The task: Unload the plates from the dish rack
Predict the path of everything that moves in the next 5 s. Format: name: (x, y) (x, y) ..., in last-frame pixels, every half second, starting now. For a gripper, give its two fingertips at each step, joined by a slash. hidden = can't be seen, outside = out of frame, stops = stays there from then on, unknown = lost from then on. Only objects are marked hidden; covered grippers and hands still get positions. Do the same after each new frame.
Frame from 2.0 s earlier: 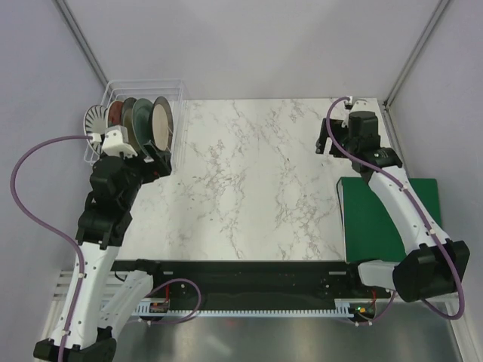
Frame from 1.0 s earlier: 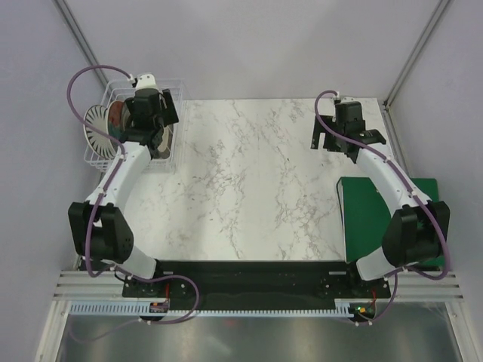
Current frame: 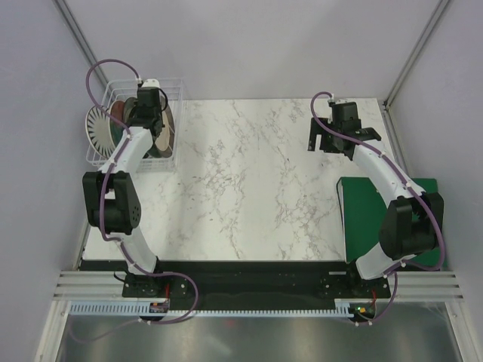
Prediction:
cream plate with brown rim: (163, 127) (162, 127) (163, 119) (184, 103) (213, 113) (244, 137) (243, 134) (246, 134) (255, 118) (257, 119) (255, 123)
robot's left gripper: (149, 121)/(149, 121) (147, 120)/(148, 120) (144, 102)/(145, 102) (164, 98)/(165, 98) (198, 119)/(199, 119) (225, 135)/(225, 135) (224, 132)/(224, 132) (226, 134)/(227, 133) (193, 114)/(217, 109) (138, 114)/(164, 106) (135, 126)/(160, 117)
robot's right gripper: (310, 146)/(334, 148) (306, 147)/(329, 148) (305, 147)/(328, 149) (297, 144)/(319, 146) (272, 131)/(282, 134) (258, 139)/(267, 142) (266, 143)/(279, 146) (262, 141)/(262, 141) (272, 129)/(272, 129) stops

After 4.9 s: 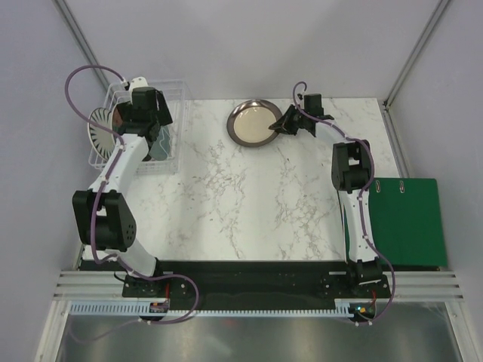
plain grey-green plate: (152, 130) (152, 130) (157, 128) (157, 127) (153, 125) (157, 108) (204, 127) (226, 132) (233, 135) (244, 129) (256, 121)
robot's left gripper: (136, 125)/(160, 116) (140, 137)/(162, 130) (152, 136)/(153, 136) (151, 135)/(153, 134) (145, 131)/(147, 130) (149, 121)/(152, 120) (195, 141)/(198, 140) (217, 142)/(219, 141) (223, 144)/(227, 142) (197, 137)/(214, 132) (142, 121)/(165, 113)
robot's right gripper: (271, 129)/(271, 129) (268, 130)/(269, 131) (269, 125)/(280, 132) (281, 112)/(297, 118) (277, 124)/(293, 129) (258, 120)/(270, 125) (243, 121)/(250, 127) (242, 132)/(246, 137) (245, 135)/(245, 135) (265, 120)/(265, 120) (268, 125)/(268, 125)

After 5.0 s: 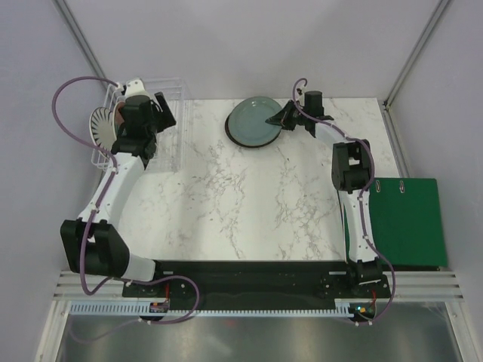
cream plate with dark checkered rim: (141, 129) (141, 129) (141, 129) (143, 128) (144, 127) (143, 127) (149, 111) (177, 126) (210, 138) (226, 141) (245, 151)
white plate with dark radial stripes: (108, 134) (108, 134) (108, 134) (109, 134) (109, 134) (113, 136) (116, 138) stops
robot's left gripper: (145, 121)/(168, 113) (126, 124)/(149, 115) (122, 136)/(144, 128) (132, 135)/(137, 133) (135, 134)/(135, 134) (135, 135)/(135, 135) (131, 123)/(132, 123) (166, 135)/(167, 134) (200, 148)/(200, 148) (207, 149)/(211, 148) (176, 141)/(198, 136)
robot's right gripper: (268, 123)/(268, 123) (266, 123)/(266, 123) (263, 123)/(265, 125) (258, 122)/(270, 127) (265, 125)/(282, 126) (276, 129)/(294, 130) (270, 118)/(288, 119) (250, 132)/(261, 136) (239, 133)/(247, 136) (244, 141)/(244, 141) (265, 144)/(265, 144)

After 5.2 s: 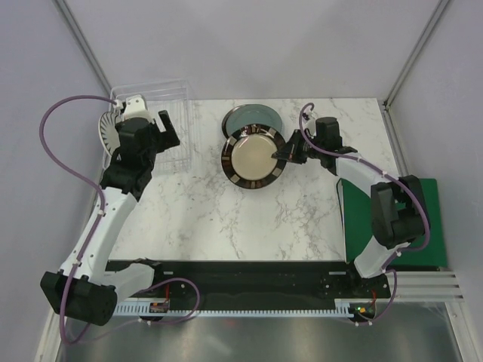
cream plate with dark checkered rim: (254, 156) (257, 178) (254, 181) stops
red plate with teal flower: (136, 134) hidden (136, 134) (136, 134) (136, 134) (136, 134) (136, 136) (135, 140) (134, 137) (143, 124) (173, 118)
white plate with dark radial stripes: (117, 138) (117, 138) (117, 138) (117, 138) (117, 138) (117, 139) (118, 142) (118, 148) (118, 151) stops
white wire dish rack: (148, 128) (148, 128) (148, 128) (148, 128) (148, 128) (149, 128) (150, 131) (151, 137) stops
robot's left gripper: (145, 136)/(172, 128) (119, 139)/(146, 129) (121, 143)/(146, 134) (120, 147)/(144, 138) (121, 143)/(141, 135) (127, 140)/(127, 140) (125, 142)/(126, 141) (123, 147)/(124, 146) (126, 142)/(127, 142) (121, 124)/(123, 124) (164, 129)/(165, 129)
robot's right gripper: (274, 156)/(274, 156) (278, 178)/(278, 178) (272, 181)/(272, 181) (270, 179)/(272, 180) (276, 176)/(284, 178) (288, 164)/(298, 166) (285, 159)/(294, 161) (282, 162)/(291, 163) (278, 164)/(287, 165) (272, 165)/(281, 166) (254, 146)/(261, 147)

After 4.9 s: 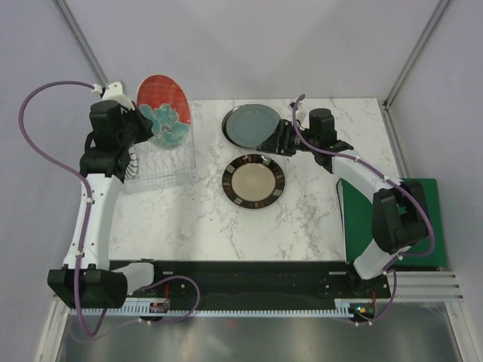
red plate with teal flower: (164, 112) (215, 143) (227, 143) (240, 161) (255, 179) (253, 178) (254, 181) (257, 185) stops
white plate with dark radial stripes: (120, 152) (120, 152) (120, 152) (120, 152) hidden (120, 152) (121, 151) (124, 150) (127, 147) (120, 127) (160, 122)
white wire dish rack: (153, 140) (153, 140) (153, 140) (153, 140) (153, 140) (154, 139) (155, 138) (156, 138) (157, 134) (162, 134) (162, 134)
robot's left gripper: (149, 123)/(151, 122) (198, 151)/(199, 151) (212, 152)/(212, 151) (175, 139)/(196, 132) (112, 133)/(140, 123) (101, 142)/(127, 130) (97, 154)/(121, 143) (113, 150)/(114, 149) (116, 149)/(118, 148) (107, 135)/(110, 134) (145, 132)/(147, 130)
robot's right gripper: (257, 149)/(264, 150) (245, 148)/(251, 150) (241, 146)/(242, 147) (257, 163)/(258, 163) (270, 179)/(271, 179) (264, 180)/(271, 183) (272, 177)/(285, 179) (286, 179)/(301, 180) (287, 175)/(303, 175) (281, 168)/(297, 168) (254, 145)/(265, 146)

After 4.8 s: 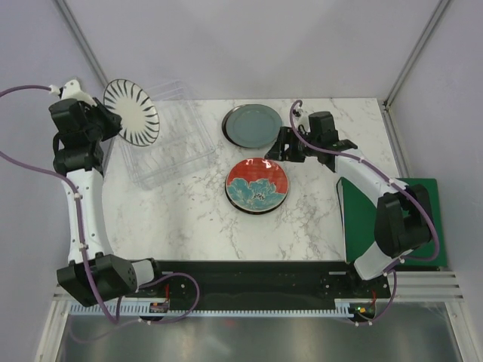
white plate with dark radial stripes: (131, 112) (196, 134) (216, 136) (214, 136) (217, 144) (223, 145) (224, 140) (232, 123) (247, 118) (253, 120) (255, 123)
robot's left gripper: (117, 118)/(119, 117) (178, 139)/(179, 138) (197, 139)/(198, 139) (195, 139)/(196, 138) (200, 147)/(201, 146) (204, 148)/(205, 147) (206, 145)/(208, 144) (202, 138)/(215, 130) (186, 133)/(203, 126) (181, 131)/(199, 125) (180, 135)/(198, 129)
robot's right gripper: (265, 157)/(278, 158) (242, 142)/(249, 144) (237, 144)/(245, 147) (246, 139)/(258, 140) (243, 137)/(253, 136) (240, 141)/(250, 142) (243, 141)/(243, 141) (249, 127)/(249, 127) (266, 115)/(267, 116) (268, 120)/(269, 121) (266, 122)/(276, 127)

